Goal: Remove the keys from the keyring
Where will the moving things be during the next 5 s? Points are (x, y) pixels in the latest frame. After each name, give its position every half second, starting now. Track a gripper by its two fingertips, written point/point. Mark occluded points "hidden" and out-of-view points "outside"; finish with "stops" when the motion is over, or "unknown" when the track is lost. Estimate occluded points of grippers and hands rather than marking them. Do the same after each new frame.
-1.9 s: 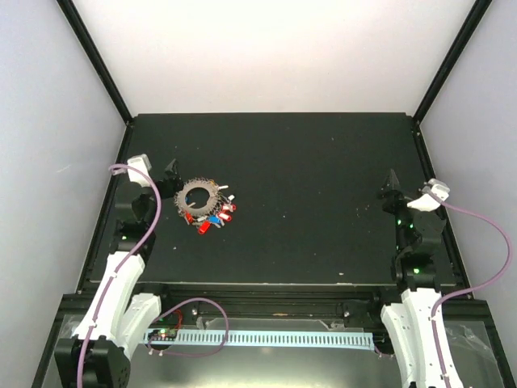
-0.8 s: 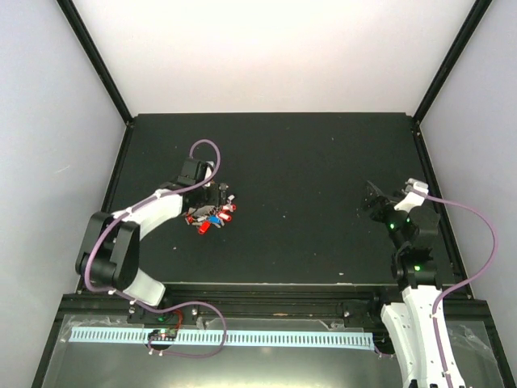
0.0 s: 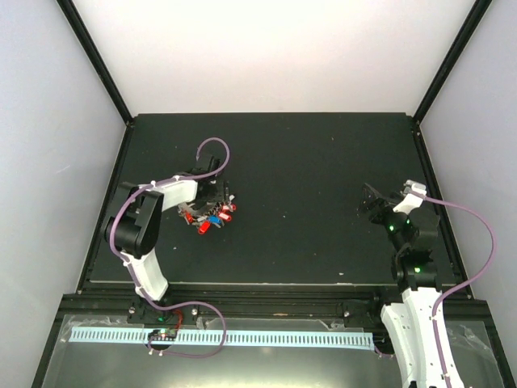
large metal keyring with tagged keys: (204, 204) (204, 201) (211, 193) (235, 211) (237, 212) (238, 212) (238, 212) (238, 210) (239, 207) (257, 217) (263, 216)
left gripper: (225, 186)/(225, 200) (225, 188)/(226, 195) (229, 182)/(229, 189) (254, 207)/(251, 214) (258, 210)/(250, 224) (264, 209)/(256, 225) (267, 210)/(259, 226) (267, 210)/(259, 226) (258, 205)/(255, 211) (260, 206)/(257, 209) (261, 205)/(260, 209)
right gripper: (364, 187)/(365, 183) (363, 188)/(364, 183) (363, 189)/(364, 183) (358, 192)/(360, 186) (355, 192)/(356, 187) (354, 192)/(355, 187) (355, 192)/(356, 187) (355, 193)/(356, 187) (349, 197)/(349, 190) (308, 219)/(305, 213) (273, 230)/(277, 218)

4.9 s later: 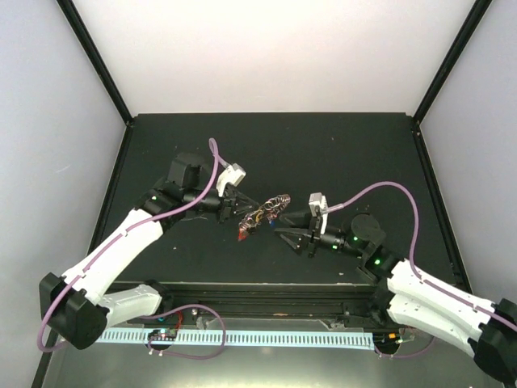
large metal keyring with tagged keys: (263, 216) (266, 215) (266, 216) (265, 218) (263, 222) (263, 231) (264, 234) (264, 232) (265, 233) stops
left gripper: (261, 205)/(259, 209) (263, 206)/(261, 209) (263, 207)/(262, 210) (263, 208)/(262, 210) (263, 207)/(262, 210) (262, 206)/(260, 212) (263, 211)/(262, 217) (265, 216)/(263, 220) stops
right gripper: (274, 230)/(279, 217) (265, 231)/(264, 225) (266, 224)/(264, 219) (264, 223)/(263, 218) (265, 220)/(264, 216) (267, 221)/(265, 217) (268, 222)/(267, 218) (269, 223)/(267, 219) (269, 224)/(267, 220) (274, 224)/(273, 219) (274, 224)/(272, 220)

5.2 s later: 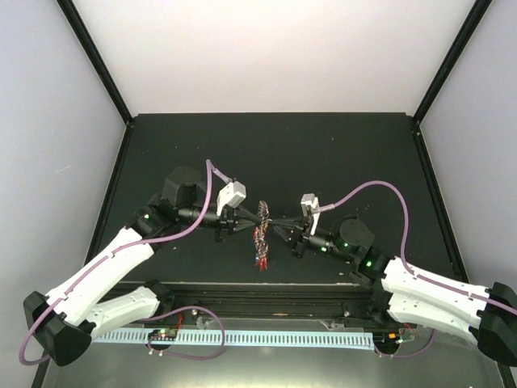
large metal keyring with tagged keys: (262, 235) (263, 234) (266, 236) (267, 237) (267, 240) stops

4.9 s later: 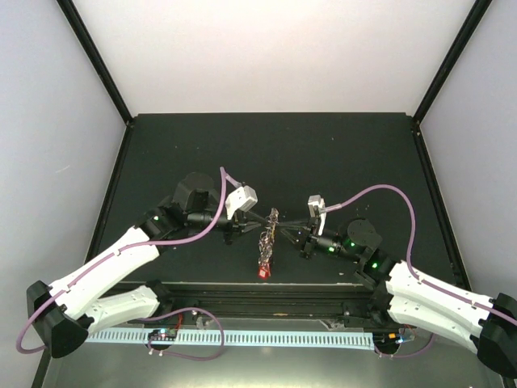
large metal keyring with tagged keys: (268, 242) (270, 237) (269, 240) (267, 241) (268, 238) (269, 236) (269, 238) (269, 241) (270, 241) (269, 243) (267, 253)

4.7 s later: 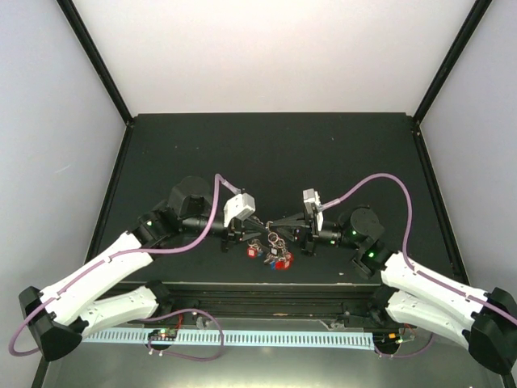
large metal keyring with tagged keys: (268, 246) (266, 259) (262, 270) (258, 273) (258, 267) (260, 265) (267, 264) (271, 264) (271, 264) (269, 252) (265, 246)
left gripper: (267, 229)/(263, 234) (259, 215)/(260, 235) (258, 215)/(259, 240) (264, 229)/(261, 243) (264, 233)/(261, 244) (267, 240)/(263, 250) (267, 242)/(264, 249) (266, 243)/(264, 250) (266, 244)/(264, 249) (270, 240)/(268, 244) (270, 233)/(268, 238)
right gripper: (271, 227)/(269, 223) (271, 239)/(269, 236) (269, 248)/(268, 245) (268, 250)/(266, 246) (268, 245)/(266, 242) (267, 244)/(266, 241) (267, 244)/(265, 241) (267, 244)/(265, 241) (267, 245)/(264, 242) (273, 242)/(271, 238) (276, 239)/(275, 235)

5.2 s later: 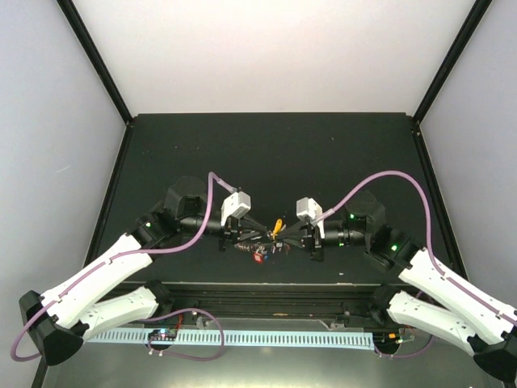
large metal keyring with tagged keys: (263, 244) (275, 263) (265, 262) (264, 258) (264, 255) (265, 254) (263, 258) (264, 263) (262, 258) (258, 254) (252, 251)
left gripper: (269, 230)/(267, 235) (268, 229)/(263, 246) (271, 238)/(268, 248) (270, 238)/(268, 247) (270, 238)/(268, 246) (270, 239)/(268, 245) (269, 240)/(268, 244) (271, 240)/(269, 244) (269, 234)/(268, 238) (267, 229)/(265, 232) (263, 226)/(261, 230)
right gripper: (277, 238)/(276, 234) (275, 240)/(274, 237) (272, 243)/(271, 240) (271, 241)/(270, 238) (271, 240)/(269, 237) (271, 240)/(269, 237) (271, 241)/(270, 237) (274, 241)/(272, 237) (274, 240)/(273, 235) (270, 238)/(270, 232) (264, 238)/(264, 231)

